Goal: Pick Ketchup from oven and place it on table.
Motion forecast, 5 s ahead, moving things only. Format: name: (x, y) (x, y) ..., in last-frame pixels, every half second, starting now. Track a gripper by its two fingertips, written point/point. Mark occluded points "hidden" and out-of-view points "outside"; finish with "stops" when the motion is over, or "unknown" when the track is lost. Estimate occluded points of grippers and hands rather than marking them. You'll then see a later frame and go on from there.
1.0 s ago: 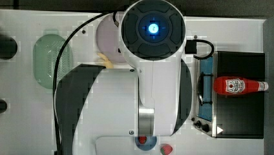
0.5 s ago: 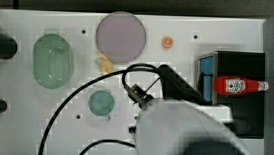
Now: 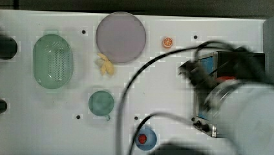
red ketchup bottle: (239, 86) (239, 86) (239, 86) (239, 87) (239, 89) (242, 86) hidden hidden hidden hidden (147, 85)
gripper: (210, 104)/(190, 74) (238, 97)/(229, 72) (253, 103)/(249, 79) (246, 101)/(246, 79) (233, 97)/(233, 81) (238, 94)/(237, 78) (242, 88)/(235, 71) (205, 56)/(190, 44) (148, 72)/(131, 65) (140, 85)/(127, 80) (148, 90)/(137, 84)

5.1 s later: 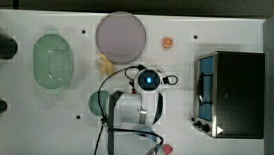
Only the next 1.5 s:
red ketchup bottle: (147, 85) hidden hidden (147, 91)
gripper: (150, 95)/(138, 88) (152, 97)/(137, 88) (156, 80)/(138, 63) (180, 81)/(157, 53)

